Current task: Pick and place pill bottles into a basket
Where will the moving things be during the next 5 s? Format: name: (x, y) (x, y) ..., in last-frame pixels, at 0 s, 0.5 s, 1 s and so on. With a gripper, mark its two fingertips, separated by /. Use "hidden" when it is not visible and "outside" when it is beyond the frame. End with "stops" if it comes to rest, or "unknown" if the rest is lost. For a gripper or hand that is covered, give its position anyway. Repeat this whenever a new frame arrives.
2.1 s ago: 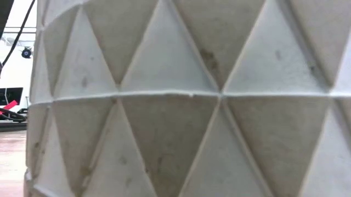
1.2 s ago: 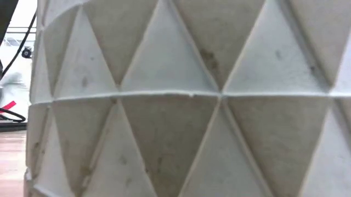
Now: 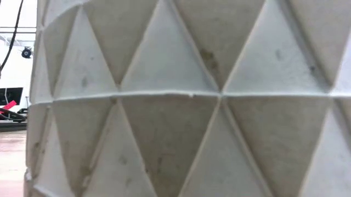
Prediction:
black robot gripper: outside outside outside outside outside (56, 54)/(69, 54) (55, 59)/(68, 59) (53, 82)/(65, 82) (50, 101)/(65, 101) (48, 112)/(68, 111) (50, 102)/(70, 102)

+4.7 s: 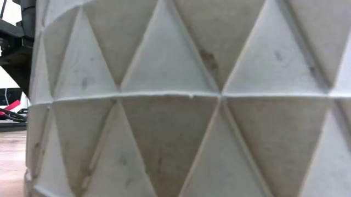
black robot gripper: (47, 116)/(69, 115) (52, 93)/(71, 94) (56, 70)/(74, 72) outside outside outside outside outside outside outside outside

